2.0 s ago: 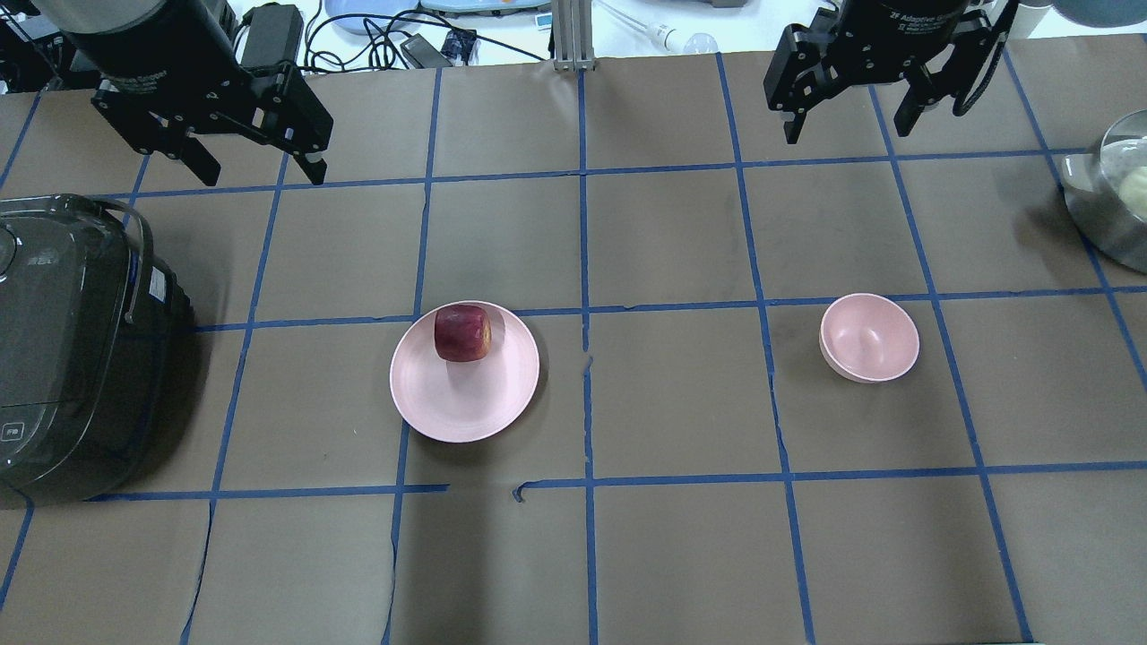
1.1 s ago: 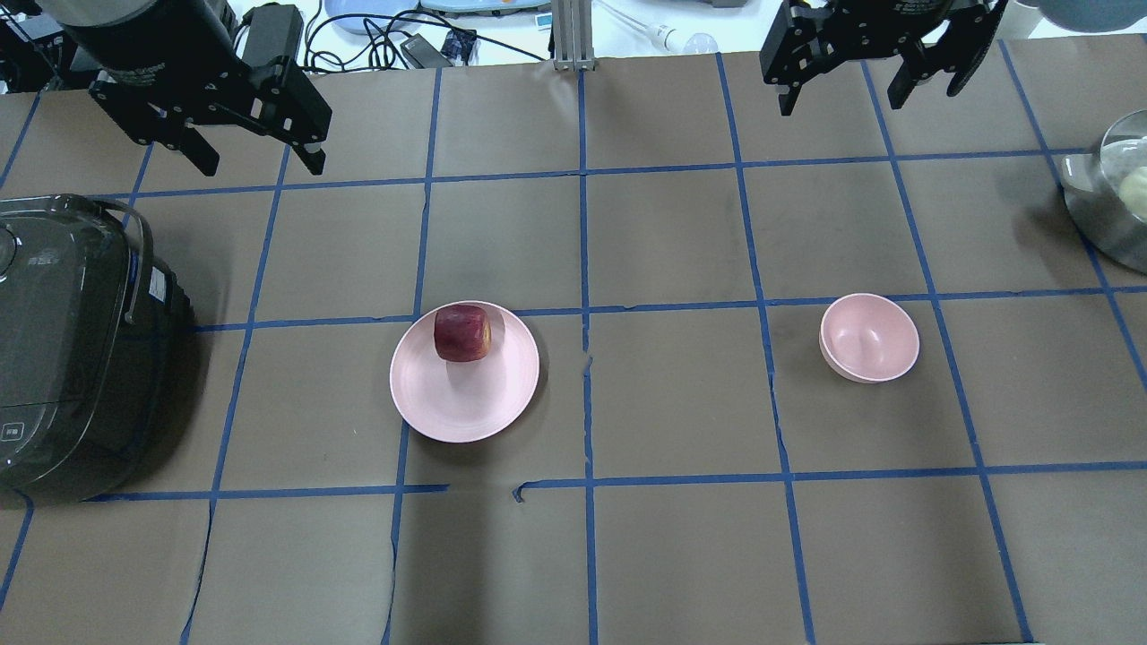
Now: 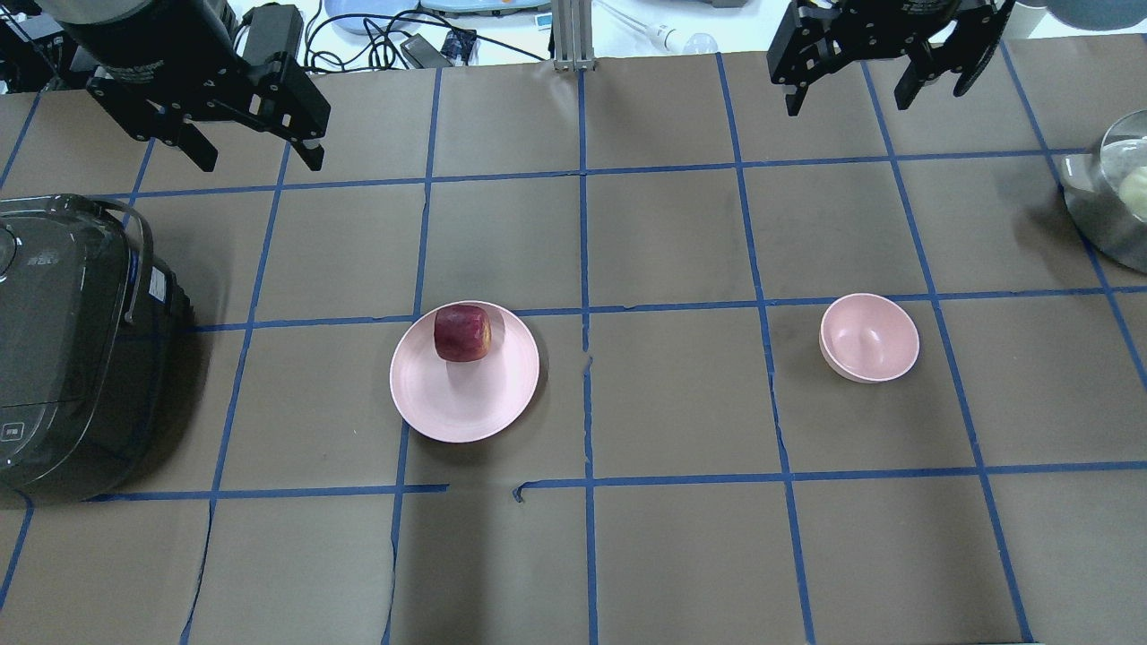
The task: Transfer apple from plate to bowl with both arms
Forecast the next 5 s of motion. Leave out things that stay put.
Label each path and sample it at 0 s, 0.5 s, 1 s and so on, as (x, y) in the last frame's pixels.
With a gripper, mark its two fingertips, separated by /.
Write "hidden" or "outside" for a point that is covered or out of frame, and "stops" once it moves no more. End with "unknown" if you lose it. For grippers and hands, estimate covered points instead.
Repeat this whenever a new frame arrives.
dark red apple: (462, 333) (462, 333) (462, 333) (462, 333) (462, 333) (462, 333) (462, 333) (462, 333) (466, 333) (466, 327) (474, 300)
small pink bowl: (869, 337) (869, 337) (869, 337) (869, 337) (869, 337) (869, 337) (870, 337) (873, 337) (862, 316) (757, 293) (682, 319)
robot's left gripper: (217, 165)/(316, 163) (226, 169)/(323, 166) (249, 177)/(342, 172) (334, 221)/(413, 213) (379, 262)/(453, 254) (402, 287)/(472, 280) (427, 313)/(493, 307) (437, 329)/(501, 324) (438, 334)/(498, 331) (447, 327)/(493, 325) (452, 297)/(500, 295)
robot's right gripper: (794, 107)/(895, 103) (794, 111)/(894, 106) (849, 119)/(945, 107) (1005, 136)/(1094, 116) (962, 218)/(1038, 205) (889, 312)/(951, 302) (880, 335)/(938, 326) (904, 334)/(913, 332) (902, 316)/(905, 316) (792, 295)/(794, 295) (718, 323)/(721, 323)

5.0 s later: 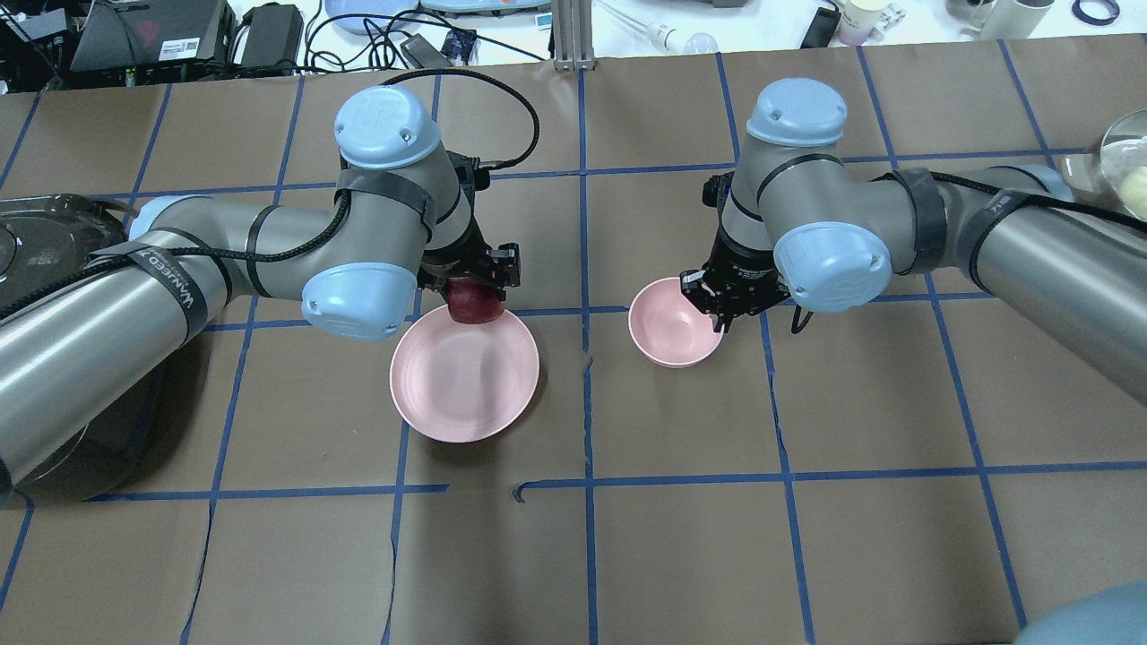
dark red apple: (475, 297) (496, 293) (532, 296) (575, 312) (616, 319) (657, 324) (672, 330) (674, 337) stops
robot's left gripper: (454, 297)/(501, 294) (474, 292)/(523, 288) (512, 296)/(561, 290) (553, 311)/(603, 306) (600, 317)/(650, 312) (641, 321)/(690, 314) (649, 332)/(699, 325) (643, 335)/(704, 326) (624, 307)/(692, 301) (552, 292)/(621, 290) (463, 283)/(535, 281)
robot's right gripper: (718, 325)/(721, 325) (713, 344)/(726, 345) (717, 299)/(775, 302) (790, 262)/(860, 264) (818, 190)/(898, 192) (878, 101)/(982, 102) (896, 108)/(1007, 109) (872, 104)/(981, 106) (742, 116)/(845, 118) (732, 117)/(833, 119) (734, 115)/(835, 118)

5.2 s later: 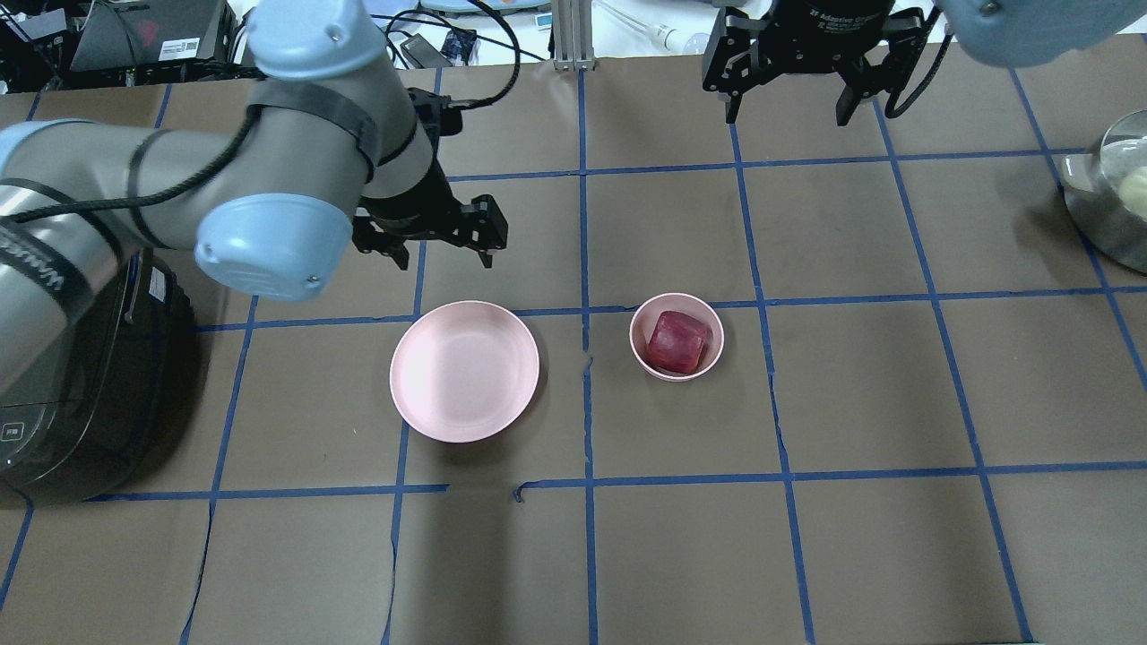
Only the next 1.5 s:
robot's left gripper: (412, 264)/(488, 261) (289, 204)/(380, 199) (259, 172)/(356, 164) (269, 173)/(363, 164)

